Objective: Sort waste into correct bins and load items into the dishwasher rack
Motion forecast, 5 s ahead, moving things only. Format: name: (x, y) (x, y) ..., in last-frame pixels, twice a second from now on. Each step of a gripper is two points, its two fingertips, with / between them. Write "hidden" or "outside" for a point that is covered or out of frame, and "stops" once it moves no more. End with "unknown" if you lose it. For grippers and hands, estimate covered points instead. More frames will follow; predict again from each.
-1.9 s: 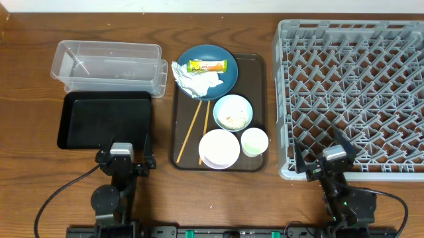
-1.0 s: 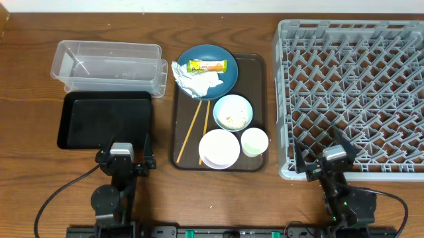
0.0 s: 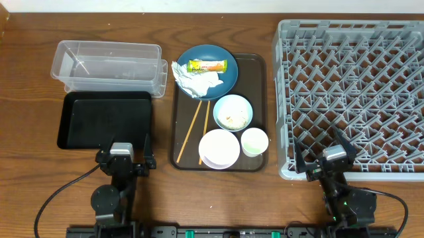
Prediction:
crumpled white napkin: (195, 80) (195, 80) (195, 80) (195, 80) (196, 80) (198, 81) (199, 81) (198, 76) (197, 71) (159, 63) (129, 65)
yellow snack wrapper: (207, 66) (207, 66) (207, 66) (207, 66) (207, 66) (207, 66) (207, 66) (211, 67) (215, 67) (212, 73) (211, 75)
robot's left gripper: (117, 136)/(150, 138) (117, 136)/(150, 138) (117, 127)/(152, 133) (123, 69)/(157, 75) (189, 43)/(217, 49) (196, 65)/(219, 63) (199, 78)/(221, 73) (210, 76)/(211, 76) (204, 55)/(205, 55) (155, 38)/(156, 37) (114, 46)/(119, 41)
robot's right gripper: (296, 141)/(333, 130) (298, 138)/(335, 128) (301, 133)/(340, 122) (306, 102)/(347, 89) (291, 97)/(325, 87) (288, 99)/(321, 91) (288, 100)/(321, 91) (288, 100)/(321, 91) (288, 100)/(321, 91) stops

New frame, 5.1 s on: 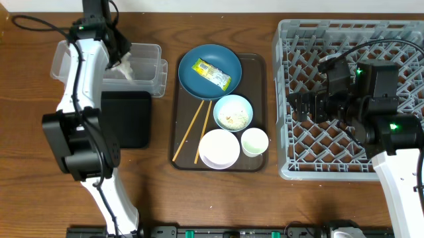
yellow snack wrapper: (211, 75) (211, 75) (211, 75) (211, 75) (209, 75) (201, 72) hidden hidden (127, 68) stops
wooden chopstick: (188, 130) (188, 130) (189, 130) (191, 131) (195, 132) (199, 133) stops
robot's left gripper: (113, 55)/(124, 45) (132, 35)/(152, 26) (195, 56)/(216, 55) (205, 64)/(226, 61) (213, 70)/(218, 69) (192, 48)/(194, 47) (121, 52)/(134, 45) (122, 52)/(140, 42) (190, 49)/(212, 53) (194, 57)/(215, 62) (148, 61)/(173, 60)
robot's right gripper: (288, 97)/(321, 88) (288, 96)/(321, 88) (288, 98)/(321, 89) (288, 100)/(321, 92) (288, 100)/(320, 92) (288, 100)/(320, 92) (288, 100)/(320, 91) (288, 100)/(320, 91) (285, 99)/(318, 90) (280, 68)/(308, 67) (238, 50)/(259, 53)

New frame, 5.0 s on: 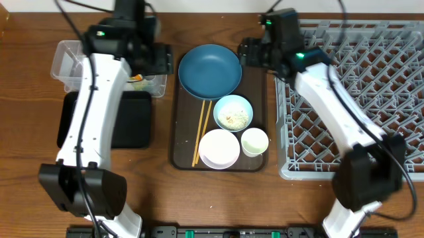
dark blue plate: (210, 72) (211, 72) (211, 64) (211, 44) (351, 30) (389, 45) hidden (384, 58) hidden hidden hidden
robot's left gripper: (148, 61)/(173, 60) (129, 64)/(158, 59) stops
robot's right gripper: (238, 50)/(259, 53) (238, 77)/(249, 78) (241, 72)/(241, 72) (250, 36)/(250, 36) (423, 21)/(423, 21) outside outside outside outside (388, 28)/(412, 10) (366, 31)/(402, 14)

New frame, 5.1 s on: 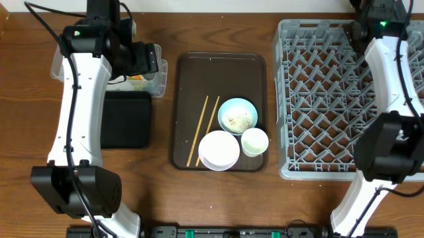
robot's left gripper: (129, 64)/(159, 59) (129, 64)/(159, 59) (129, 64)/(159, 59) (129, 64)/(159, 59) (129, 64)/(159, 59) (128, 64)/(161, 59) (156, 67)/(189, 65) (228, 70)/(258, 77) (255, 100)/(279, 105) (256, 104)/(270, 105) (257, 107)/(265, 107)
robot's right gripper: (363, 28)/(401, 12) (355, 5)/outside (283, 40)/(310, 33) (245, 79)/(269, 74) (246, 81)/(272, 77) (248, 83)/(273, 81) (257, 82)/(284, 82) (323, 62)/(352, 72) (324, 70)/(354, 79) stops

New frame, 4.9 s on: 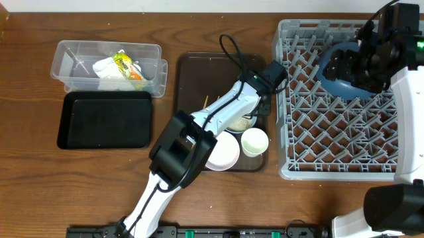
light blue bowl: (237, 115) (226, 108) (219, 102) (201, 96) (136, 92) (118, 102) (110, 100) (109, 99) (116, 99) (150, 97) (185, 95)
leftover rice: (237, 119) (226, 113) (220, 107) (201, 100) (136, 96) (113, 110) (105, 126) stops
robot's left gripper: (257, 107)/(266, 108) (245, 99)/(253, 99) (245, 97)/(246, 97) (235, 89)/(236, 89) (149, 77)/(149, 77) (117, 87)/(117, 86) (98, 88)/(98, 87) (95, 86)/(94, 86) (97, 88)/(96, 88) (102, 87)/(101, 87) (181, 67)/(182, 66)

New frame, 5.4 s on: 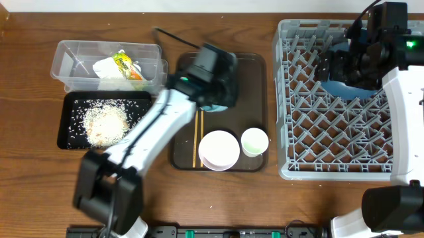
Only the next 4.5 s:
light blue bowl: (212, 93) (225, 105) (231, 109) (233, 108) (235, 106) (235, 104) (288, 22) hidden hidden (319, 37)
robot's left gripper: (240, 89)/(241, 90) (247, 101)/(255, 103) (209, 83)/(222, 84) (129, 81)/(153, 74) (120, 83)/(149, 73) stops
robot's right gripper: (316, 72)/(348, 78) (314, 72)/(346, 78) (278, 67)/(307, 68) (241, 81)/(263, 80) (245, 96)/(257, 95) (251, 102)/(251, 102) (329, 15)/(329, 15) (341, 16)/(341, 16) (331, 30)/(331, 30) (329, 32)/(329, 32)

